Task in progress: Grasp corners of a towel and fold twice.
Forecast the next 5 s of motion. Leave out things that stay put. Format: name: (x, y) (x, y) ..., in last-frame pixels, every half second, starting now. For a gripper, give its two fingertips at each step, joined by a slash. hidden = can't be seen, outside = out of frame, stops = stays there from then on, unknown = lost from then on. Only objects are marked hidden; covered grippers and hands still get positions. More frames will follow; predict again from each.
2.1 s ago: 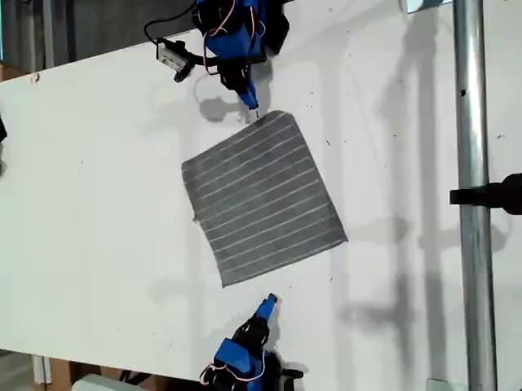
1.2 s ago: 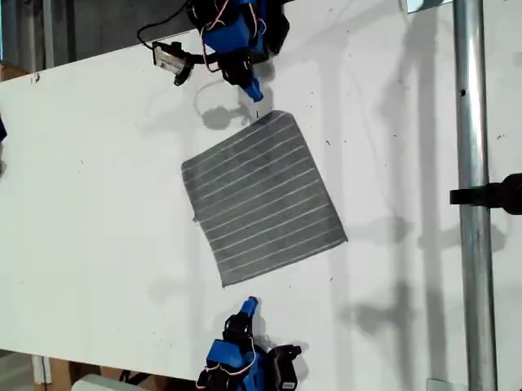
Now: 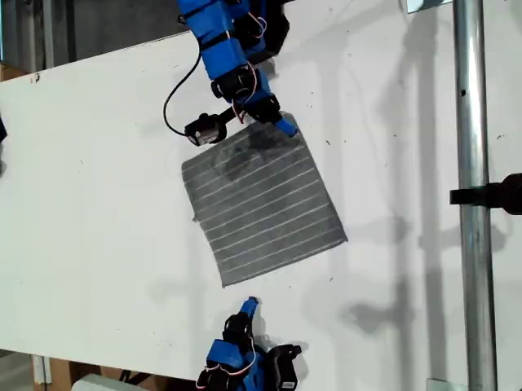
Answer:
robot's left gripper: (254, 299)/(254, 299) (254, 299)/(254, 299) (254, 299)/(254, 299) (258, 289)/(258, 289) (304, 254)/(324, 242) (324, 235)/(341, 221) (328, 224)/(337, 214) (321, 235)/(322, 235) (321, 239)/(322, 237) (325, 255)/(342, 237) (337, 235)/(350, 220)
robot's right gripper: (273, 108)/(257, 84) (274, 113)/(264, 94) (275, 119)/(275, 118) (276, 123)/(276, 122) stops

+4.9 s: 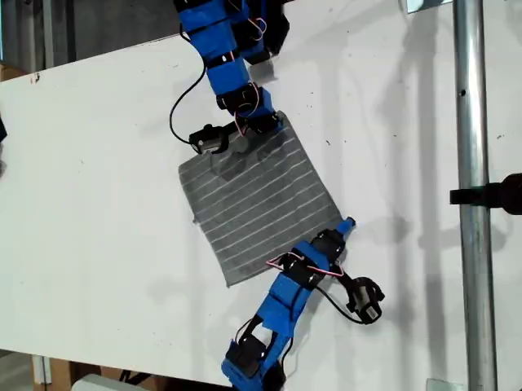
gray striped towel: (259, 197) (257, 198) (259, 199) (259, 199) (255, 201) (251, 205) (245, 205) (225, 208) (226, 207) (232, 209) (234, 210)
robot's left gripper: (338, 237)/(352, 221) (329, 237)/(340, 222) (324, 237)/(335, 222) (332, 229)/(337, 222) (322, 244)/(323, 243) (316, 266)/(316, 265) (256, 262)/(256, 262) (200, 267)/(200, 266) (224, 273)/(225, 273) (250, 271)/(250, 270) (241, 300)/(244, 283)
robot's right gripper: (275, 126)/(275, 126) (275, 127)/(275, 127) (277, 136)/(277, 136) (276, 136)/(276, 136) (272, 135)/(272, 135) (285, 130)/(285, 130) (231, 148)/(230, 148) (175, 166)/(175, 166) (202, 161)/(202, 160) (222, 147)/(220, 142) (215, 112)/(210, 88)

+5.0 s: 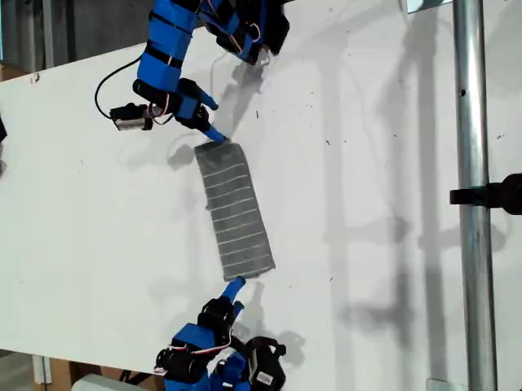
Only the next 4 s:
gray striped towel: (234, 210) (234, 210) (235, 212) (242, 178) (255, 143) (253, 168) stops
robot's left gripper: (241, 300)/(244, 283) (263, 307)/(263, 303) (264, 303)/(265, 302) (266, 303)/(267, 301) (267, 300)/(268, 299) (268, 300)/(270, 298) (271, 298)/(272, 297) (273, 303)/(274, 300) (271, 303)/(274, 301)
robot's right gripper: (215, 112)/(210, 88) (210, 120)/(210, 95) (217, 153)/(215, 134) (234, 118)/(233, 118) (242, 108)/(242, 107) (237, 171)/(236, 167) (229, 179)/(225, 156) (233, 109)/(233, 109) (245, 103)/(247, 96)

